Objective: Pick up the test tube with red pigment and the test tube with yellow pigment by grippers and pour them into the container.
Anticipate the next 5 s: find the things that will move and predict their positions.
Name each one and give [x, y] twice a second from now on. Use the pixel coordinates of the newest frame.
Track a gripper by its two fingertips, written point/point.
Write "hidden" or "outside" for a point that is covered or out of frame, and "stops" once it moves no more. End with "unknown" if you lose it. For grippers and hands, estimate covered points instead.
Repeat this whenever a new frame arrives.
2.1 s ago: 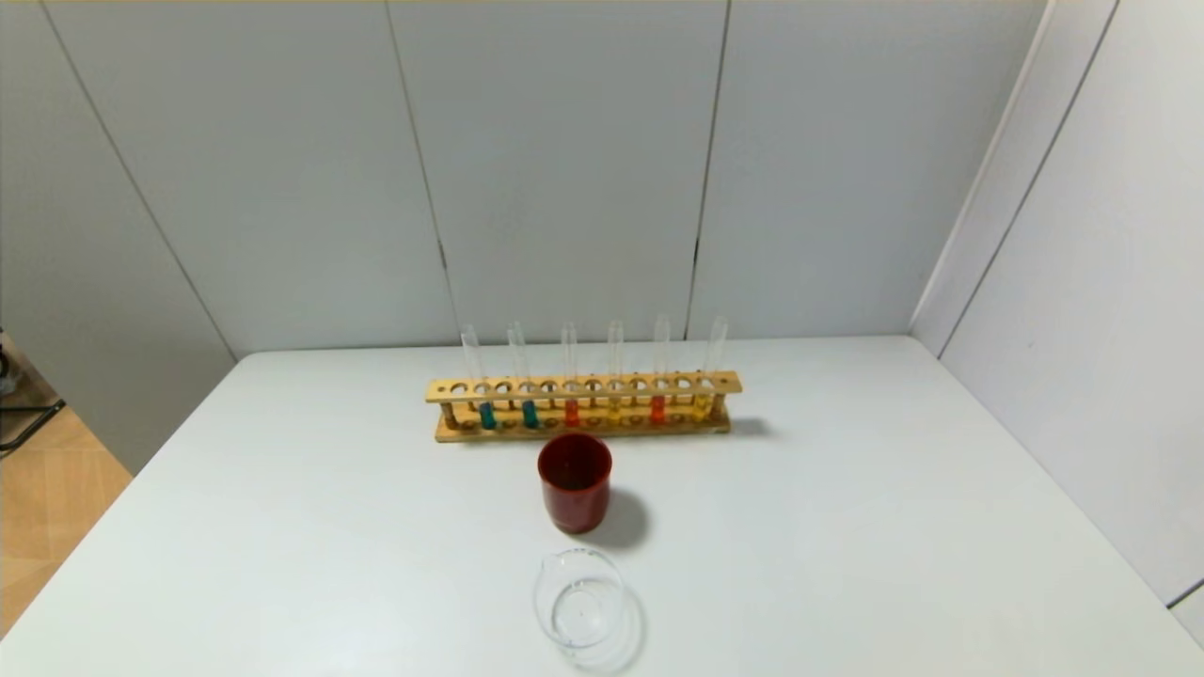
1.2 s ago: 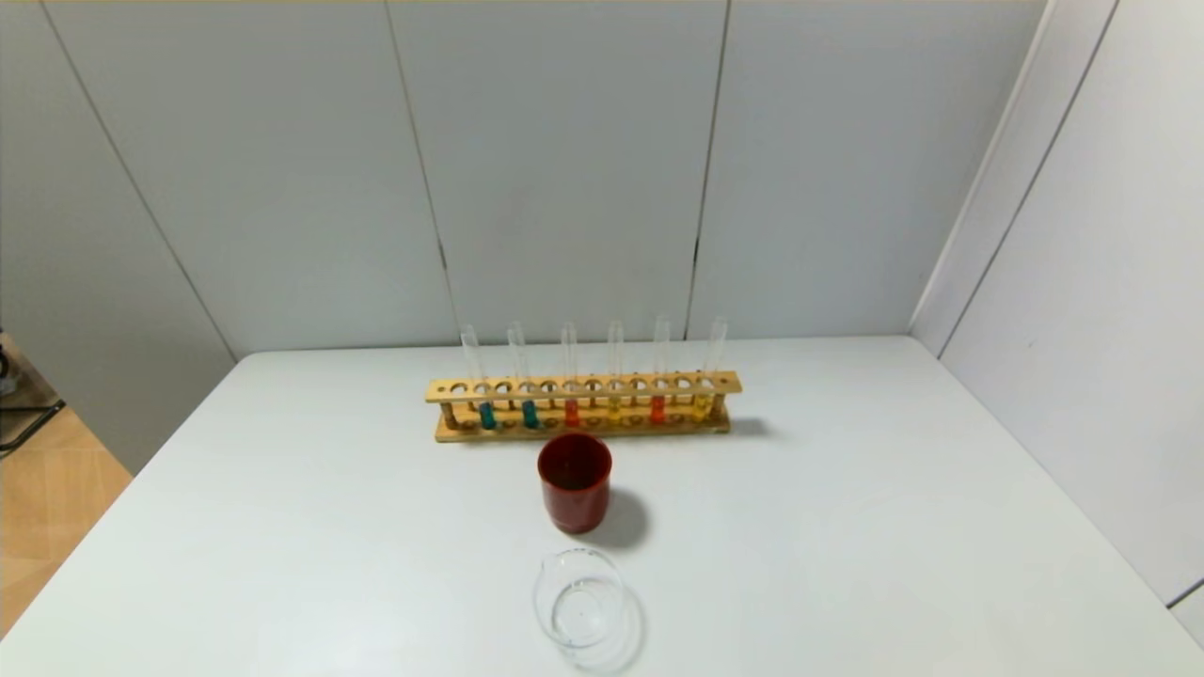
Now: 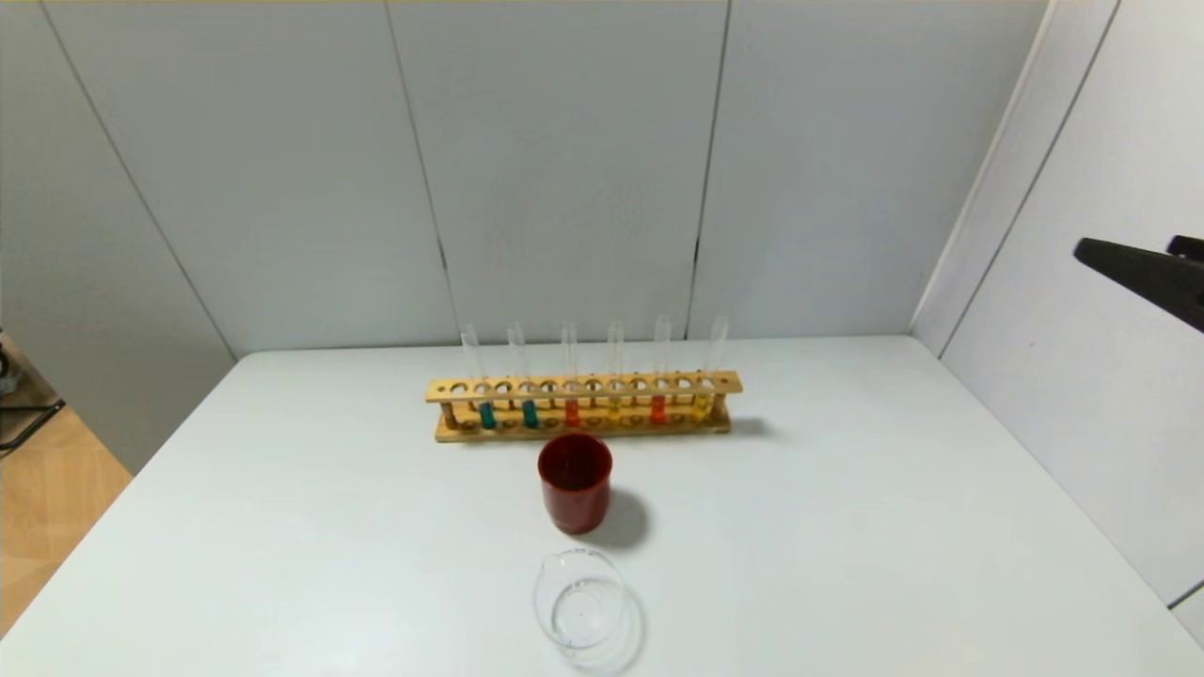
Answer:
robot's right gripper: [1117, 232]/outside [900, 271]/[974, 270] [799, 339]/[864, 327] [766, 366]/[831, 350] [725, 374]/[787, 353] [704, 371]/[764, 348] [699, 349]/[757, 330] [687, 349]/[744, 330] [685, 350]/[737, 332] [701, 344]/[717, 338] [700, 341]/[709, 337]

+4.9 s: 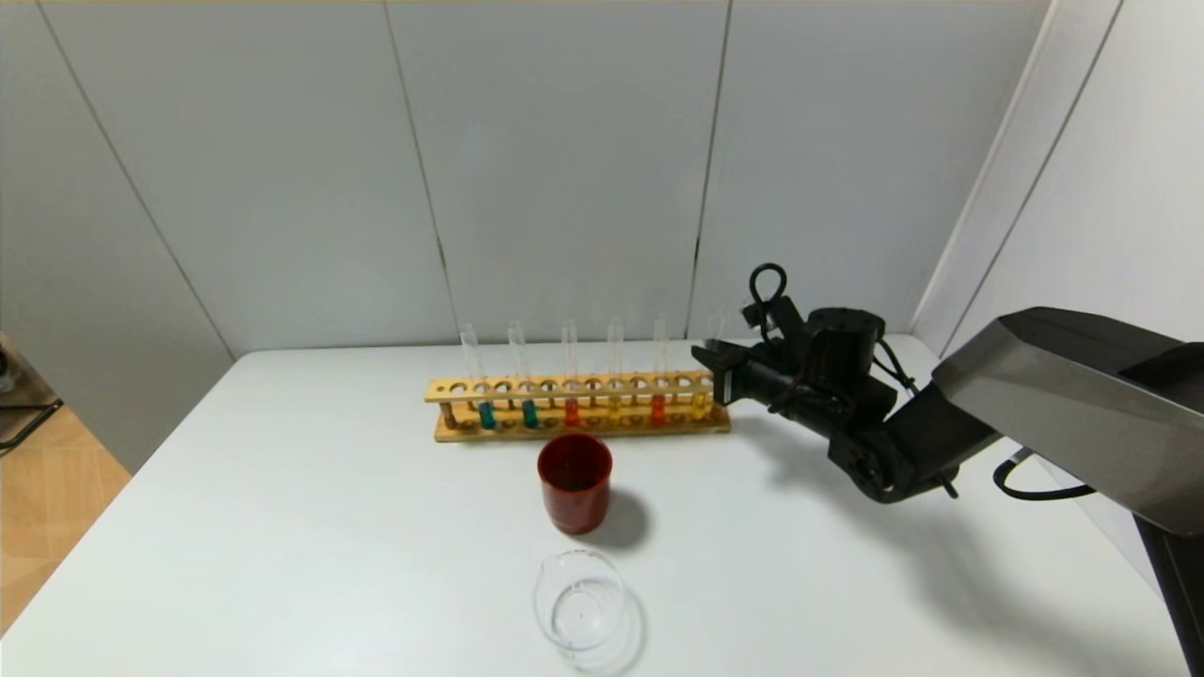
test tube with yellow pigment: [707, 367] [716, 319] [745, 259] [810, 213] [884, 226] [961, 367] [948, 445] [900, 486] [820, 486] [764, 506] [741, 515]
robot's right gripper: [699, 341]/[709, 338] [713, 293]/[724, 291] [733, 231]/[745, 229] [798, 176]/[811, 174] [866, 179]/[882, 178] [943, 321]/[960, 316] [943, 425]/[958, 416] [882, 446]/[896, 434] [793, 446]/[806, 432] [728, 479]/[739, 464] [687, 491]/[696, 475]

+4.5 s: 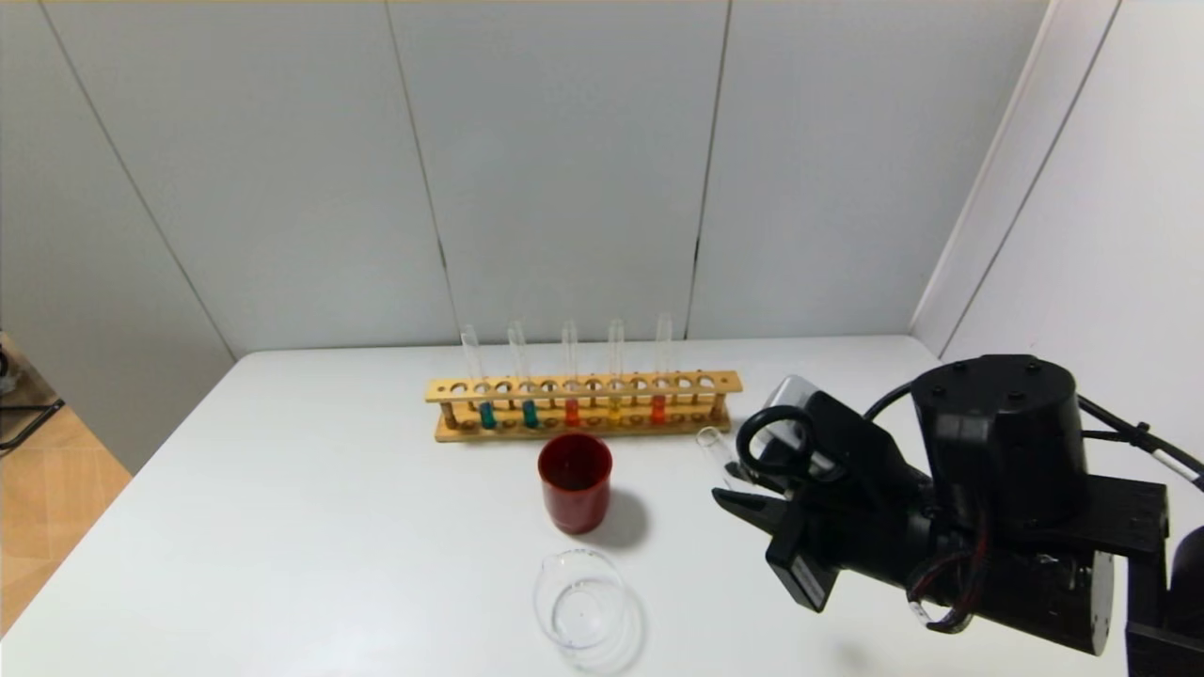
test tube with yellow pigment: [760, 508] [739, 516] [718, 524] [699, 532] [686, 540] [677, 542] [676, 541] [676, 536] stops
robot's right gripper: [726, 480]/[737, 465] [684, 492]/[693, 475] [669, 520]/[675, 502] [654, 526]/[658, 508] [646, 534]/[648, 516] [650, 538]/[650, 521] [654, 546]/[652, 529] [648, 537]/[644, 520] [645, 540]/[639, 523] [647, 537]/[642, 521] [652, 529]/[647, 512]

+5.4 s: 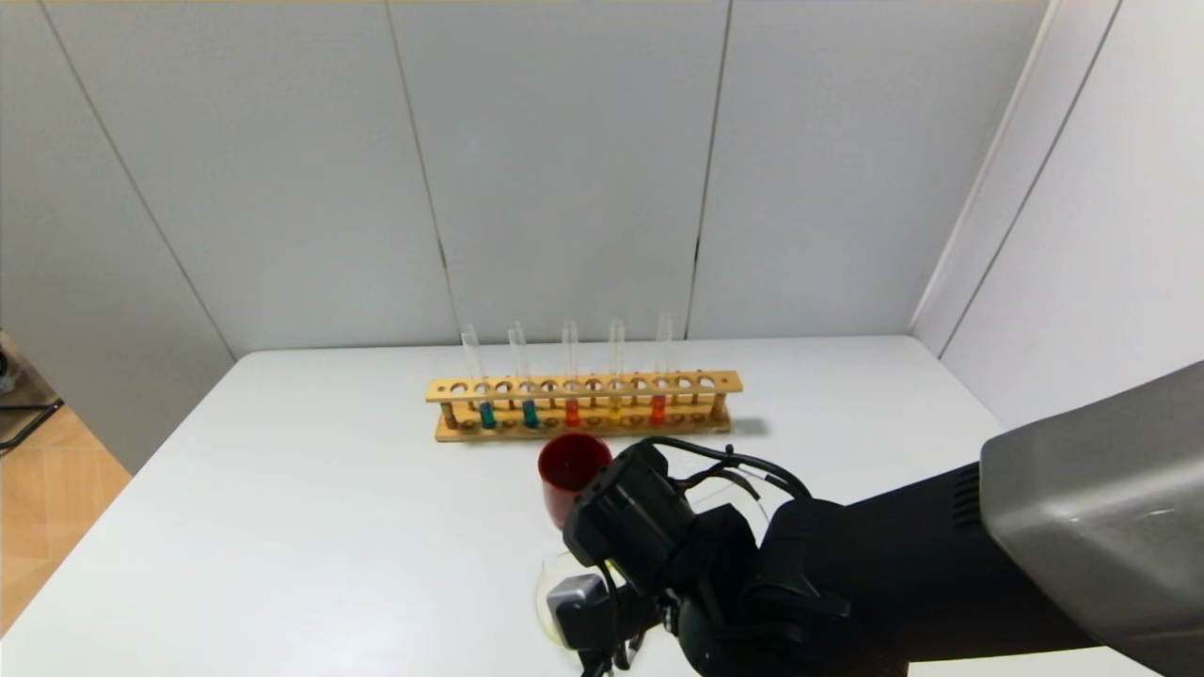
test tube with yellow pigment: [674, 528] [664, 528] [658, 527] [656, 530] [651, 536] [649, 540] [651, 537] [655, 534] [641, 532] [610, 524] [590, 492]
robot's right gripper: [656, 530]/[649, 514] [639, 535]/[631, 520] [634, 540]/[626, 525] [632, 545]/[623, 530] [630, 550]/[621, 535] [626, 557]/[617, 542] [627, 553]/[618, 538] [634, 553]/[624, 538] [616, 529]/[609, 514] [582, 520]/[585, 502] [548, 492]/[563, 476]

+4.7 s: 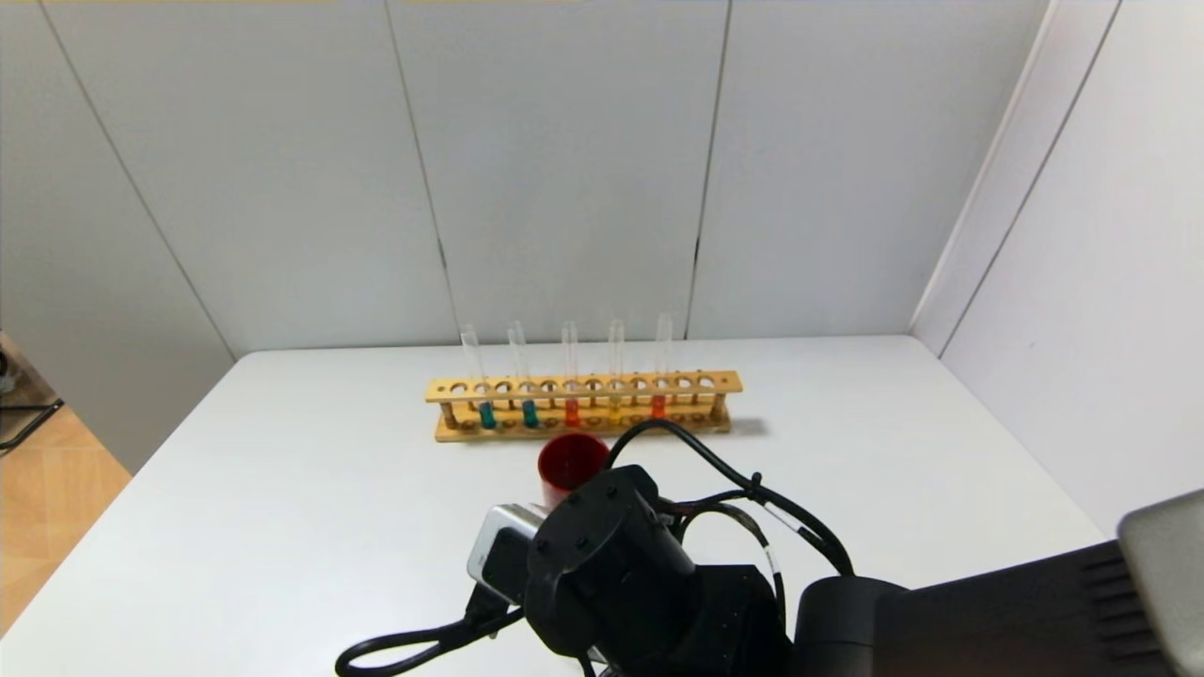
test tube with yellow pigment: [598, 517] [582, 470] [577, 452] [573, 436] [569, 429] [565, 443] [561, 456] stops
robot's right gripper: [577, 531]/[585, 513] [542, 435]/[559, 423] [569, 372]/[588, 366] [551, 364]/[568, 360] [558, 370]/[573, 365] [553, 396]/[566, 392] [540, 416]/[570, 405] [512, 421]/[592, 391] [529, 350]/[627, 323] [644, 367]/[751, 346] [714, 345]/[812, 345]

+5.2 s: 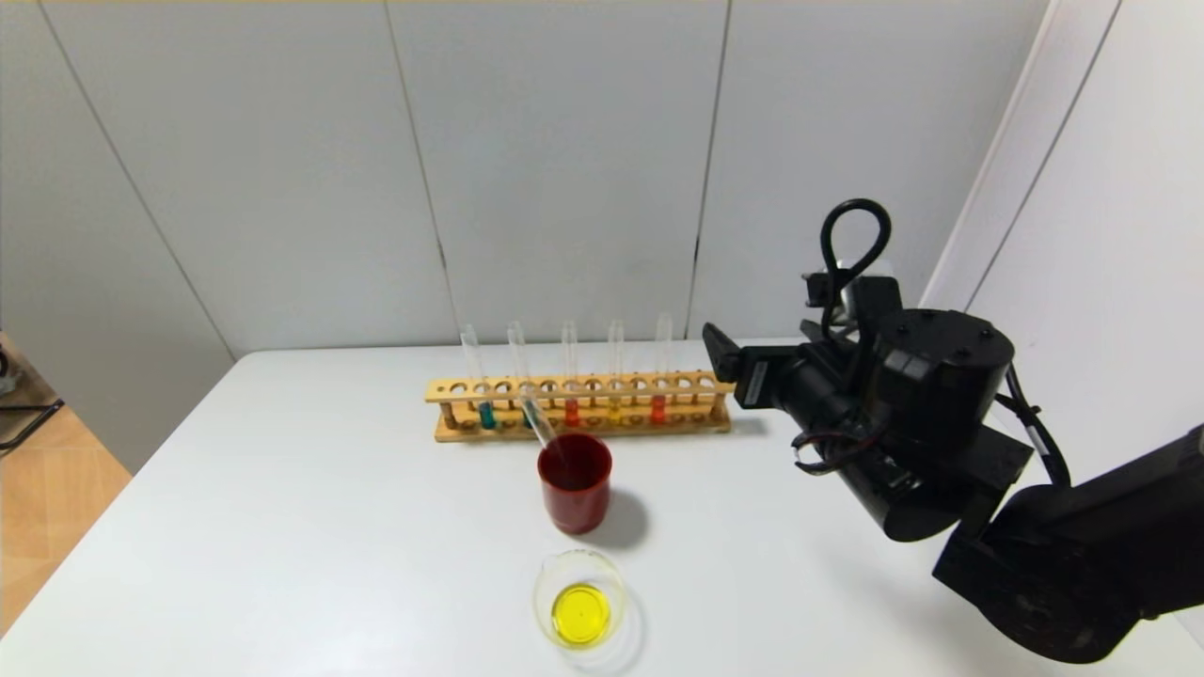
test tube with red pigment: [660, 370] [660, 370] [660, 370] [660, 370] [660, 370] [661, 370] [665, 364] [668, 340] [681, 282] [699, 250] [741, 365]
robot's right gripper: [717, 322]/[811, 325] [672, 328]/[757, 324] [662, 339]/[740, 334] [649, 345]/[722, 339] [641, 349]/[712, 343] [652, 346]/[694, 342] [664, 343]/[675, 341] [665, 316]/[677, 314] [678, 252]/[692, 251] [688, 215]/[705, 213] [733, 335]/[750, 328]

